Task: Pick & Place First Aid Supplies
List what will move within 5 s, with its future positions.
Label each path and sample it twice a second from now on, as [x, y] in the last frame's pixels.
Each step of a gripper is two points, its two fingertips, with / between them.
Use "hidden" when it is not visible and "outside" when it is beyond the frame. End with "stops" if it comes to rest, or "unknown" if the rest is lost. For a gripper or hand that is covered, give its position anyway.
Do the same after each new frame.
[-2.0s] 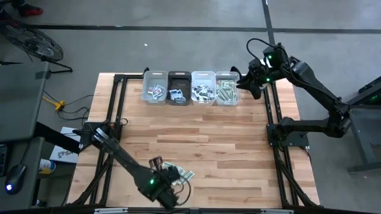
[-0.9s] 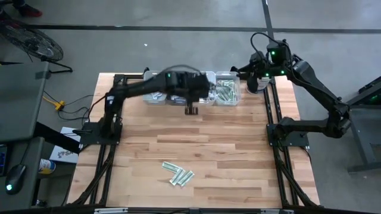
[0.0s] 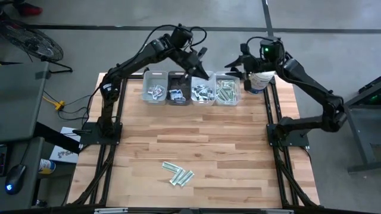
small white packet: [210, 80] [208, 83] [207, 82] [207, 82] [207, 79] [207, 75] [204, 76] [206, 86] [205, 93] stops
robot's left gripper: [208, 79]/[208, 79] [206, 82]/[206, 82] [206, 83]/[206, 83] [205, 83]/[205, 83] [206, 82]/[206, 82] [198, 63]/[197, 67] [187, 53]/[188, 57] [186, 57]/[186, 60] [185, 57]/[185, 61] [182, 63]/[182, 66] [178, 78]/[178, 81]
robot's right gripper: [226, 74]/[225, 68] [216, 79]/[215, 73] [214, 80]/[212, 74] [210, 83]/[208, 77] [210, 79]/[210, 79] [211, 73]/[211, 73] [208, 72]/[208, 72] [207, 87]/[207, 87] [206, 98]/[206, 97] [206, 91]/[207, 86] [216, 75]/[220, 70]

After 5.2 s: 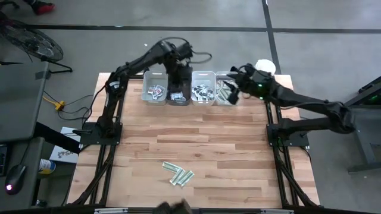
robot's left gripper: [182, 87]/[181, 91] [182, 108]/[183, 112] [192, 127]/[193, 132] [201, 144]/[203, 149] [222, 135]/[222, 138] [217, 128]/[217, 131] [195, 132]/[195, 135] [170, 162]/[169, 165] [168, 164]/[166, 168] [168, 162]/[165, 168] [164, 165]/[164, 166]
robot's right gripper: [221, 80]/[224, 75] [247, 89]/[250, 83] [250, 97]/[252, 91] [250, 98]/[252, 92] [250, 99]/[252, 93] [250, 100]/[252, 95] [249, 101]/[251, 96] [248, 103]/[249, 97] [248, 104]/[249, 99] stops

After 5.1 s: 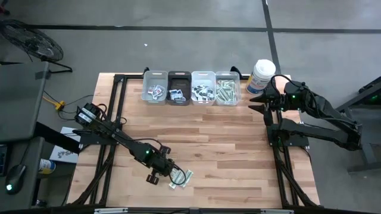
green and white wrapped bandage: [171, 168] [184, 149] [197, 129] [210, 110] [210, 108] [210, 108] [210, 108] [215, 101] [221, 95] [225, 90] [224, 93]
robot's left gripper: [165, 165]/[165, 166] [174, 147]/[174, 147] [196, 118]/[196, 118] [206, 107]/[206, 107] [205, 106]/[205, 106] [205, 106]/[205, 106] [205, 106]/[205, 106] [205, 104]/[205, 107] [192, 93]/[194, 101] [181, 99]/[183, 106] [176, 107]/[179, 113]
robot's right gripper: [248, 106]/[249, 101] [242, 111]/[242, 106] [234, 113]/[233, 109] [225, 112]/[224, 109] [218, 112]/[217, 108] [215, 110]/[214, 107] [214, 109]/[214, 109] [214, 110]/[214, 110] [218, 100]/[218, 100] [232, 89]/[232, 89] [228, 91]/[228, 91]

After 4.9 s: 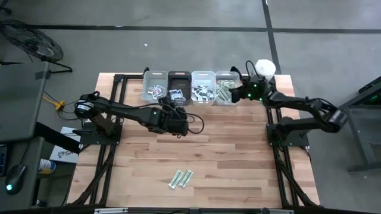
green and white wrapped bandage: [176, 179] [176, 179] [176, 179] [176, 179] [176, 179] hidden hidden hidden hidden hidden [212, 119]
robot's left gripper: [177, 105]/[179, 112] [176, 108]/[178, 114] [173, 115]/[175, 121] [171, 139]/[171, 146] [174, 172]/[169, 178] [176, 184]/[171, 189] [174, 181]/[170, 186] [172, 184]/[171, 184] [175, 170]/[175, 170] [193, 147]/[193, 147] [208, 123]/[208, 123]
robot's right gripper: [229, 89]/[229, 89] [227, 92]/[228, 91] [228, 87]/[232, 86] [229, 85]/[232, 83] [230, 99]/[229, 95] [232, 105]/[230, 100] [231, 108]/[229, 103] [231, 110]/[229, 105] [231, 111]/[229, 107] [231, 111]/[229, 106] [224, 117]/[222, 113]

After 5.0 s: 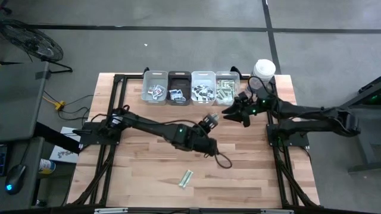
green and white wrapped bandage: [212, 119] [214, 116] [214, 115] [214, 114] [214, 114] [215, 109] [221, 97] [226, 88] [226, 90] [225, 92] [225, 93]
robot's left gripper: [208, 123]/[208, 123] [209, 120]/[209, 120] [210, 118]/[210, 118] [210, 118]/[210, 118] [211, 119]/[210, 119] [207, 116]/[204, 120] [188, 112]/[186, 117] [182, 116]/[181, 121] [182, 118]/[181, 123] [180, 128]/[179, 134] [180, 170]/[176, 174]
robot's right gripper: [224, 117]/[222, 113] [220, 116]/[219, 111] [217, 117]/[215, 112] [216, 114]/[215, 111] [215, 113]/[215, 113] [216, 108]/[216, 108] [224, 93]/[224, 93] [233, 84]/[233, 84] [232, 85]/[233, 85] [228, 87]/[230, 86] [226, 91]/[227, 89]

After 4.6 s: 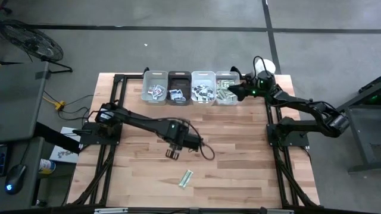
green and white wrapped bandage: [186, 178] hidden hidden hidden hidden hidden [191, 135] [199, 124] [211, 106] [221, 94] [227, 89]
robot's left gripper: [182, 136]/[180, 141] [182, 176]/[178, 181] [186, 185]/[182, 190] [186, 184]/[182, 188] [181, 183]/[180, 185] [179, 176]/[179, 176] [179, 148]/[179, 148] [196, 123]/[196, 123] [210, 114]/[210, 114] [217, 102]/[217, 102] [222, 88]/[222, 88]
robot's right gripper: [227, 88]/[229, 87] [227, 91]/[227, 89] [229, 89]/[229, 87] [228, 92]/[228, 90] [225, 100]/[224, 98] [223, 107]/[222, 104] [222, 111]/[220, 109] [223, 104]/[222, 102] [230, 99]/[228, 96] [236, 84]/[235, 81] [232, 85]/[232, 83]

